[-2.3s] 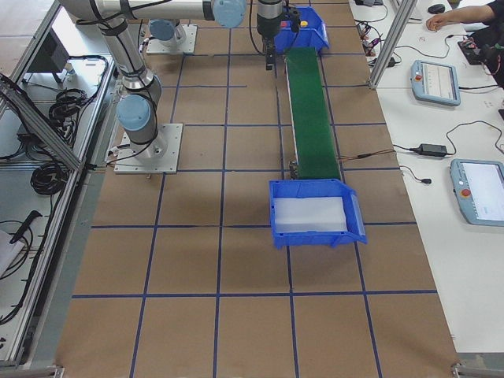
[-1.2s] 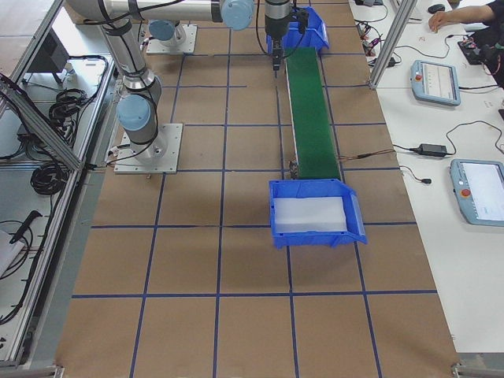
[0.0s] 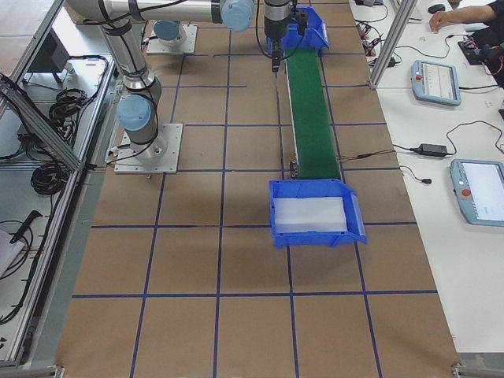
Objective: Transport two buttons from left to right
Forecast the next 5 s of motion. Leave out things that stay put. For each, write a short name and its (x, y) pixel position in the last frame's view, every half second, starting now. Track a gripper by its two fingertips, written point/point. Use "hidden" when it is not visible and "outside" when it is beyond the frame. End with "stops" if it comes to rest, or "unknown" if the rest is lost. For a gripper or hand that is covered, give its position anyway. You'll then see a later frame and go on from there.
robot's left gripper: (291, 2)/(292, 12) (287, 14)/(288, 23) (283, 19)/(285, 29) (279, 23)/(282, 32) (279, 27)/(281, 33) (282, 23)/(283, 26) (289, 9)/(290, 12) (297, 20)/(298, 24) (298, 39)/(299, 42) (296, 44)/(298, 48) (297, 45)/(298, 50)

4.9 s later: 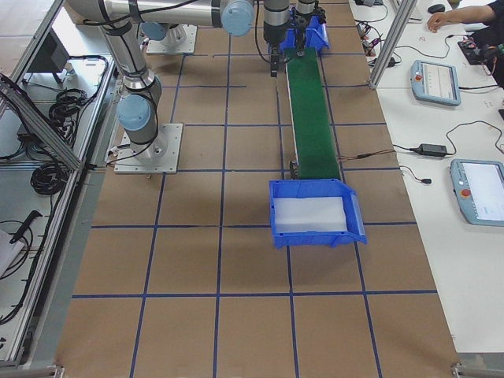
red push button: (300, 50) (300, 50) (301, 50) (301, 51) (301, 52) (301, 54) (302, 56) (302, 58) (302, 59) stops
robot's left gripper: (297, 46)/(298, 49) (300, 36)/(304, 45) (307, 17)/(312, 25) (307, 9)/(310, 18) (302, 14)/(305, 23) (301, 18)/(304, 27) (301, 20)/(305, 28) (303, 24)/(305, 29) (303, 21)/(304, 24) (299, 13)/(300, 17) (299, 17)/(300, 22)

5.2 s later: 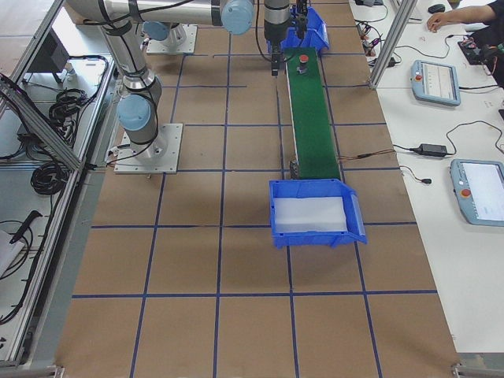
red push button: (302, 64) (303, 66) (303, 68) (303, 70) (304, 72) (304, 74) (304, 76) (305, 78) hidden hidden hidden
robot's left gripper: (299, 20)/(300, 25) (302, 32)/(303, 37) (303, 42)/(305, 47) (302, 39)/(305, 46) (299, 21)/(303, 31) outside/(286, 5) outside stops
robot's right gripper: (274, 59)/(275, 75) (274, 60)/(274, 76) (273, 60)/(274, 75) (273, 60)/(274, 76) (273, 60)/(273, 76) (273, 60)/(274, 76) (275, 60)/(276, 76) (282, 60)/(284, 76) (291, 75)/(300, 91) (294, 93)/(312, 107) (292, 104)/(311, 116)

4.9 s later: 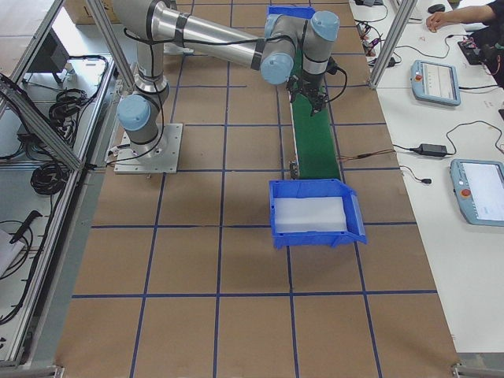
robot's right gripper: (293, 102)/(312, 115) (292, 108)/(312, 119) (291, 111)/(313, 120) (292, 113)/(314, 121) (292, 113)/(314, 121) (293, 114)/(314, 122) (292, 114)/(314, 122) (293, 113)/(314, 121) (292, 113)/(314, 121) (296, 116)/(319, 122) (307, 134)/(331, 138)

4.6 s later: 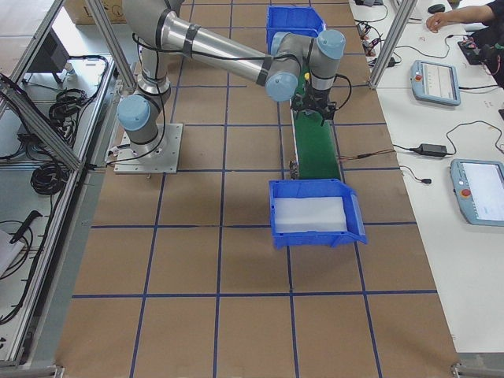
red push button: hidden hidden hidden (310, 112) (311, 115) (311, 117) (311, 119) (311, 122) (311, 124) (312, 128) (312, 131)
robot's right gripper: (299, 119)/(322, 125) (308, 136)/(331, 139) (307, 139)/(330, 143) (306, 139)/(329, 142) (306, 138)/(329, 140) (305, 139)/(329, 140) (305, 140)/(328, 141) stops

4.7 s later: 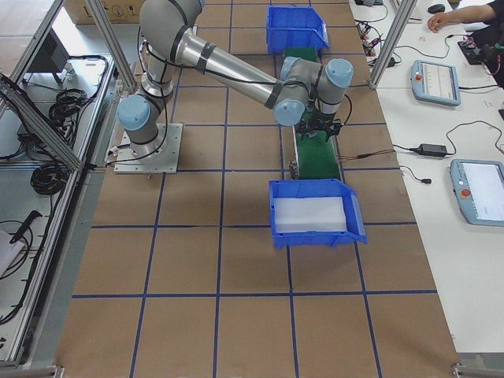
red push button: (312, 129) (312, 132) (312, 135) (313, 137) (314, 140) (316, 141) (317, 156) (317, 183) (318, 210) (317, 220) (314, 222)
robot's right gripper: (303, 138)/(326, 140) (304, 139)/(326, 138) (310, 143)/(331, 137) (311, 144)/(331, 136) (310, 144)/(329, 137) (312, 146)/(326, 140) (319, 143)/(328, 140) (333, 169)/(345, 166) (319, 215)/(332, 214) (307, 228)/(318, 228) (304, 226)/(322, 226)

